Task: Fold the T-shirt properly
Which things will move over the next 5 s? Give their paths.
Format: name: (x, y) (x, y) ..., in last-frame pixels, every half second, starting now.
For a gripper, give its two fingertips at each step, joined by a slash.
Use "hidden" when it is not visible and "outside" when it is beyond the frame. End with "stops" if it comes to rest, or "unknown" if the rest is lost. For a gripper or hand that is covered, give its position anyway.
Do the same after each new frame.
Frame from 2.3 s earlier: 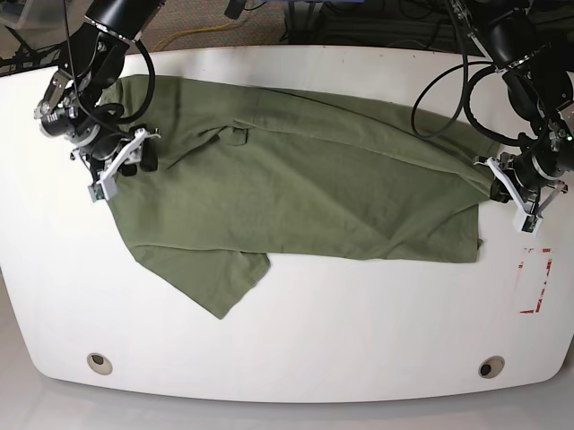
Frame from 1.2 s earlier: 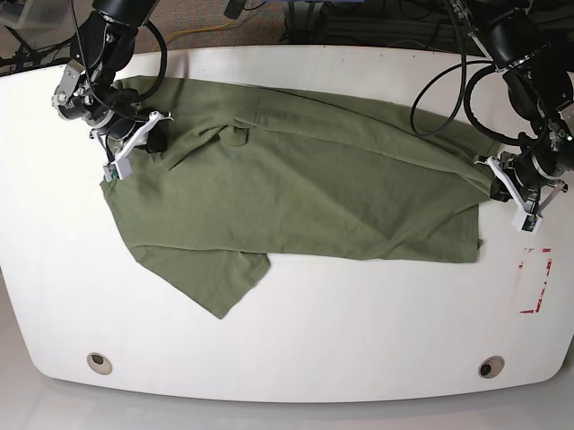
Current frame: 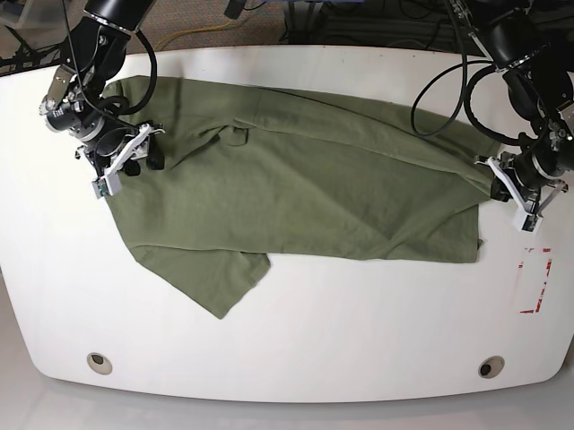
olive green T-shirt: (283, 180) (283, 180) (283, 180) (283, 181) (285, 183) (287, 185) (286, 185) (286, 185) (286, 185) (289, 185) (289, 168)
robot's left gripper: (496, 203)/(495, 203) (497, 203)/(496, 203) (497, 203)/(496, 203) (497, 204)/(496, 203) (496, 210)/(495, 210) (489, 207)/(488, 207) (504, 209)/(484, 205) (521, 197)/(485, 186) (494, 182)/(460, 165) (485, 166)/(475, 161) (487, 131)/(484, 129)
robot's right gripper: (156, 169)/(139, 172) (185, 153)/(157, 158) (172, 157)/(171, 157) (167, 163)/(166, 164) (162, 188)/(162, 188) (166, 206)/(165, 206) (166, 200)/(143, 204) (132, 147)/(104, 150) (123, 121)/(96, 121) (122, 118)/(115, 117) (114, 103)/(112, 103)

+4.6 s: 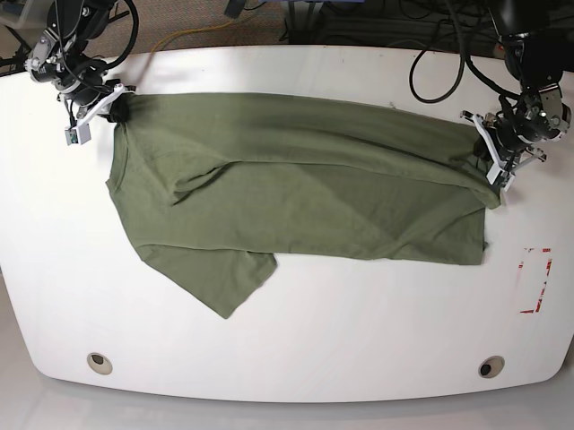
olive green T-shirt: (291, 185) (288, 164) (292, 155) stops
robot's left gripper: (482, 162)/(479, 160) (489, 120)/(485, 118) (510, 112)/(495, 104) (521, 127)/(495, 113) (533, 185)/(505, 174) (517, 235)/(489, 226) (510, 242)/(483, 234) (506, 234)/(480, 227) (514, 237)/(477, 236) (494, 237)/(458, 234) (478, 235)/(461, 233)
robot's right gripper: (121, 118)/(119, 118) (113, 100)/(111, 100) (115, 95)/(106, 95) (107, 108)/(94, 110) (114, 149)/(84, 152) (129, 209)/(99, 210) (147, 247)/(121, 243) (172, 245)/(146, 242) (168, 237)/(168, 237) stops

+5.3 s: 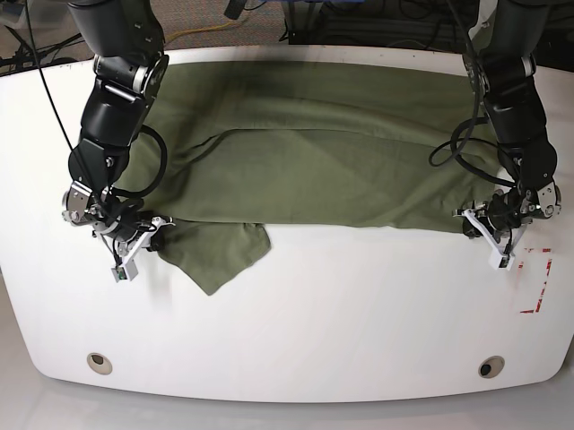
olive green T-shirt: (291, 153) (292, 164) (294, 145) (293, 128) (291, 116) (291, 113) (291, 116) (280, 142) (272, 167) stops
robot's left gripper: (469, 234)/(468, 234) (483, 242)/(482, 241) (485, 218)/(484, 218) (492, 182)/(491, 182) (494, 161)/(488, 158) (514, 194)/(483, 178) (482, 154)/(454, 135) (471, 157)/(444, 140) (517, 190)/(475, 176) (495, 156)/(460, 152) (463, 177)/(435, 177)
robot's right gripper: (159, 245)/(158, 245) (135, 265)/(134, 265) (108, 225)/(107, 225) (115, 145)/(115, 146) (144, 100)/(121, 101) (144, 124)/(116, 126) (172, 108)/(152, 109) (142, 167)/(127, 166) (144, 183)/(129, 182) (146, 179)/(131, 178) (147, 178)/(131, 178)

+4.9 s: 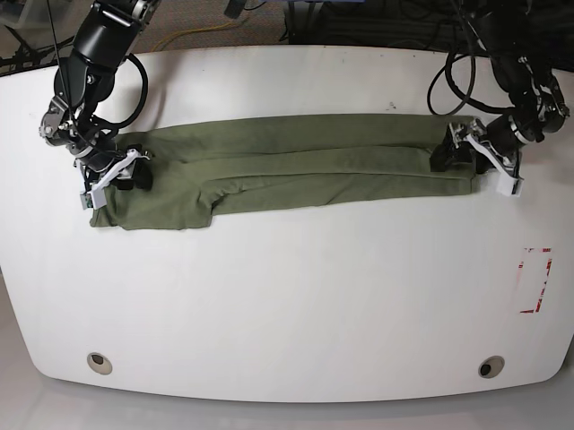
olive green T-shirt: (274, 167) (274, 164) (253, 165) (231, 166) (231, 166) (230, 166) (229, 163) (227, 163) (225, 162) (231, 161) (230, 165)
robot's left gripper: (471, 171)/(439, 170) (451, 170)/(447, 170) (405, 186)/(401, 183) (324, 190)/(320, 186) (310, 204)/(295, 192) (275, 237)/(243, 207) (350, 184)/(323, 161) (370, 164)/(344, 147) (367, 181)/(341, 162) (371, 188)/(344, 174) (363, 183)/(338, 172)
robot's right gripper: (146, 179)/(131, 178) (147, 177)/(132, 176) (147, 171)/(132, 171) (149, 171)/(134, 171) (154, 172)/(139, 172) (154, 172)/(139, 172) (148, 168)/(131, 169) (91, 193)/(63, 181) (106, 170)/(85, 155) (141, 174)/(129, 168) (125, 180)/(122, 180)

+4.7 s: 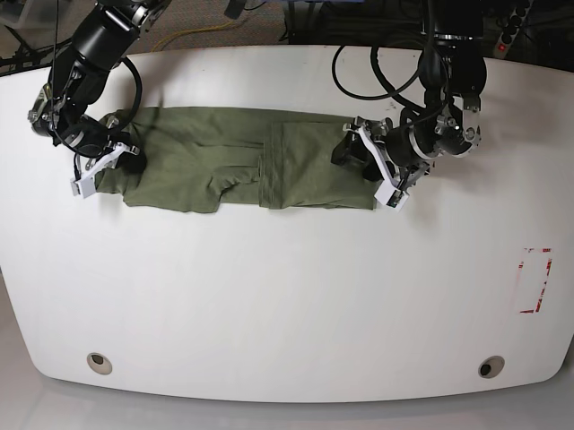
olive green T-shirt: (236, 160) (227, 168) (267, 176) (294, 178) (299, 176) (304, 174) (309, 171) (310, 170) (308, 173) (295, 187) (286, 198)
robot's left gripper: (363, 183)/(337, 170) (362, 183)/(337, 173) (354, 175)/(349, 174) (353, 175)/(350, 174) (353, 176)/(349, 174) (374, 185)/(357, 179) (434, 192)/(417, 187) (493, 174)/(475, 168) (426, 165)/(409, 151) (383, 163)/(368, 146) (338, 177)/(323, 159)
robot's right gripper: (139, 169)/(137, 168) (126, 186)/(123, 186) (224, 196)/(221, 198) (301, 192)/(298, 194) (331, 179)/(328, 181) (335, 173)/(300, 197) (313, 166)/(277, 194) (336, 170)/(307, 199) (313, 214)/(303, 222) (270, 251)/(258, 258) (227, 231)/(215, 238)

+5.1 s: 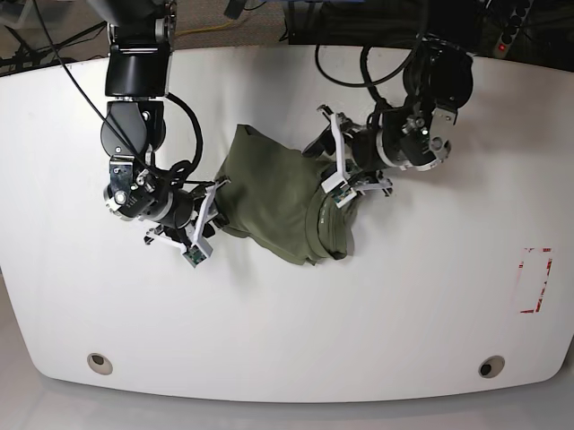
olive green T-shirt: (286, 198) (286, 196) (317, 195) (343, 195) (364, 195) (364, 195) (457, 189) (551, 184) (567, 146) stops
robot's left gripper: (326, 180)/(310, 162) (355, 210)/(340, 194) (407, 244)/(391, 229) (442, 269)/(425, 253) (404, 237)/(368, 222) (381, 227)/(341, 220) (428, 221)/(392, 214) (559, 188)/(527, 180) outside/(567, 151) (560, 226)/(522, 214) (478, 215)/(436, 211)
robot's right gripper: (223, 225)/(212, 233) (226, 207)/(215, 213) (254, 179)/(244, 187) (311, 154)/(301, 164) (301, 170)/(291, 180) (268, 183)/(257, 192) (263, 186)/(252, 194) (254, 198)/(242, 207) (248, 190)/(236, 199) (211, 219)/(198, 227) (166, 206)/(152, 209)

